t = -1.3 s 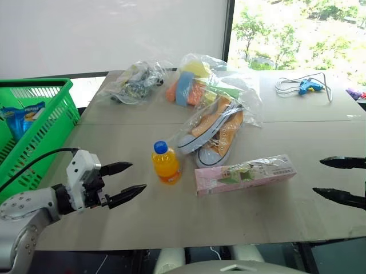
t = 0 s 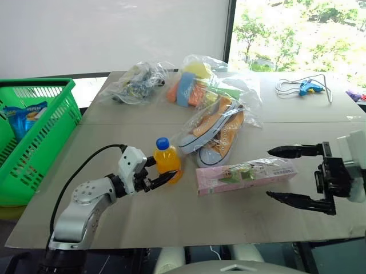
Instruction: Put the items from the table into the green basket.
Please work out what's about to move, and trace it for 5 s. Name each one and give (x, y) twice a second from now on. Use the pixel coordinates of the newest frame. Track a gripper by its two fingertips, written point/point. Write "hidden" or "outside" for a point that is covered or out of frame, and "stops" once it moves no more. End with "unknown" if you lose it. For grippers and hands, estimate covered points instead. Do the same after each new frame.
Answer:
orange drink bottle with blue cap: (168, 161) (105, 142) (27, 119) (27, 128) (22, 145) hidden hidden (1, 164) (2, 161) (19, 138) (20, 136)
long pink box: (246, 176) (249, 177) (252, 179) (253, 180) (244, 176) (231, 172) (225, 170) (226, 164) (182, 100) (5, 66) hidden
bagged orange sneakers: (214, 131) (216, 132) (220, 132) (220, 133) (212, 131) (198, 128) (191, 126) (193, 126) (198, 131) (217, 134) (217, 134)
bag of colorful sponges: (210, 88) (214, 89) (219, 89) (220, 89) (210, 90) (191, 87) (182, 84) (185, 84) (191, 83) (214, 81) (215, 82)
clear bag of small dark items: (137, 83) (142, 82) (149, 81) (149, 81) (138, 84) (114, 87) (101, 88) (104, 86) (112, 84) (140, 75) (141, 76)
left gripper: (165, 157)/(178, 170) (103, 137)/(118, 147) (24, 112)/(42, 118) (71, 95)/(89, 98) (178, 123)/(192, 140) (219, 154)/(230, 176) (221, 161)/(232, 181) (222, 156)/(233, 172) (182, 98)/(193, 103) (7, 54)/(18, 56) outside
right gripper: (267, 152)/(266, 192) (223, 125)/(218, 164) (169, 93)/(160, 130) (187, 98)/(177, 130) (254, 125)/(244, 153) (300, 151)/(293, 183) (310, 138)/(309, 171) (302, 119)/(304, 151) (270, 81)/(267, 115) (177, 55)/(164, 87) (177, 55)/(163, 89)

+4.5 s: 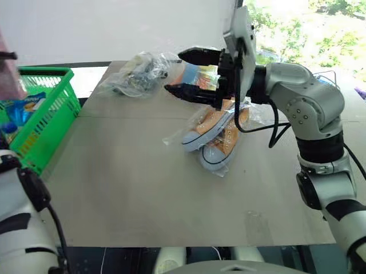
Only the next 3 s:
orange drink bottle with blue cap: (19, 138) (20, 136) hidden hidden hidden hidden (3, 163)
bagged orange sneakers: (217, 134) (217, 134) (206, 135) (194, 135) (168, 133) (130, 128) (93, 123)
bag of colorful sponges: (214, 81) (215, 82) (201, 86) (187, 90) (178, 89) (172, 84) (165, 79)
clear bag of small dark items: (140, 75) (141, 76) (125, 83) (109, 91) (103, 91) (104, 86) (104, 82)
left gripper: (7, 54)/(18, 56) outside outside (184, 134)/(195, 141) (160, 135)/(171, 142) (123, 131)/(132, 134) (87, 127)/(93, 126)
right gripper: (177, 55)/(164, 87) (177, 55)/(163, 89) (214, 87)/(199, 117) (251, 118)/(236, 145) (255, 125)/(241, 151) (248, 122)/(235, 149) (242, 119)/(230, 147)

